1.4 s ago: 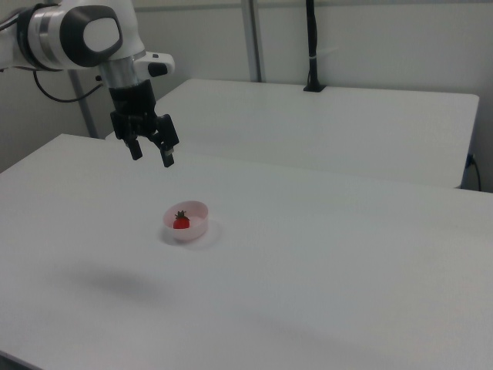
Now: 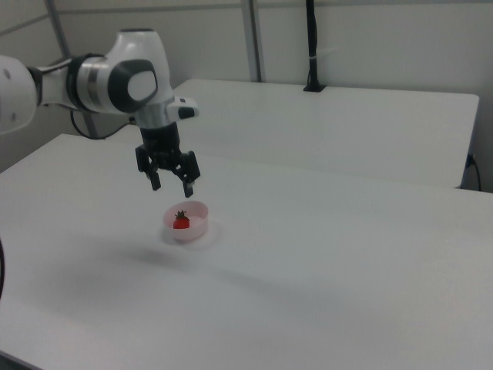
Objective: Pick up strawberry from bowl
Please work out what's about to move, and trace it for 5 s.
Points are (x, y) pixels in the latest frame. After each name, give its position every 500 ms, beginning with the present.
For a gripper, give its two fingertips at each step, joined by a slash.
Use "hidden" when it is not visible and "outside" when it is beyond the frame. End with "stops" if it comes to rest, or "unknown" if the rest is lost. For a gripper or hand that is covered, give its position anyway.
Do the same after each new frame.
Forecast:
red strawberry: (181, 223) (179, 222) (178, 221) (177, 220) (177, 221) (177, 221) (176, 221) (175, 222) (185, 218) (202, 211) (229, 220)
gripper: (189, 195)/(159, 189) (195, 217)/(170, 213) (196, 224)/(173, 219) (192, 223)/(172, 218) (195, 211)/(174, 207) (191, 216)/(171, 211) (191, 225)/(171, 220) (187, 231)/(170, 227) (187, 226)/(175, 224) (191, 208)/(179, 206) (253, 223)/(239, 221)

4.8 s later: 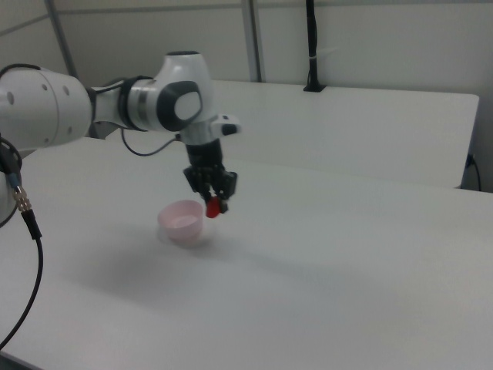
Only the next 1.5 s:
red strawberry: (213, 207) (255, 242) (280, 265) (278, 266)
gripper: (225, 212)/(212, 209) (279, 235)/(261, 231) (271, 197)/(240, 193) (200, 154)/(171, 148)

